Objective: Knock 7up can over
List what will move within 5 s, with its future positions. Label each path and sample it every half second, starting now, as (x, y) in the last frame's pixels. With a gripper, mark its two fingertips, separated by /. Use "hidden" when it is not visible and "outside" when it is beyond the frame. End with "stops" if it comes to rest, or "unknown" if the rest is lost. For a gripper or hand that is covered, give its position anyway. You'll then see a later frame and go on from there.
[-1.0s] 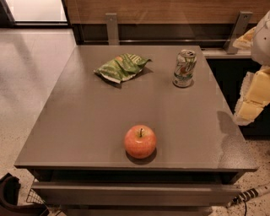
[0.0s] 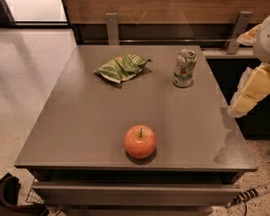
7up can: (185, 68) (185, 68) (185, 68) (185, 68) (185, 68) (185, 68) (185, 68) (184, 69) (182, 70) (180, 69) (178, 68)
robot gripper: (232, 113)/(238, 40) (213, 92)/(244, 43) (200, 84)/(236, 45) (189, 82)/(225, 49) (182, 81)/(218, 51) (176, 81)/(210, 53) (172, 79)/(204, 52) (171, 74)/(196, 54) (173, 68)/(189, 56) (171, 68)/(187, 56) (168, 67)/(184, 54)

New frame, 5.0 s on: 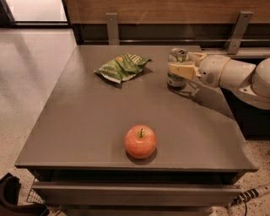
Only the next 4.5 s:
7up can: (178, 68) (179, 62) (182, 59) (185, 65) (186, 73) (182, 81) (180, 88) stops
robot gripper: (168, 67)/(184, 54) (168, 62)/(183, 49) (170, 60)/(182, 47) (171, 67)/(181, 53) (172, 77)/(180, 62) (168, 85)/(177, 70) (165, 94)/(174, 78) (164, 97)/(173, 81) (164, 97)/(173, 81) (162, 103)/(178, 74)

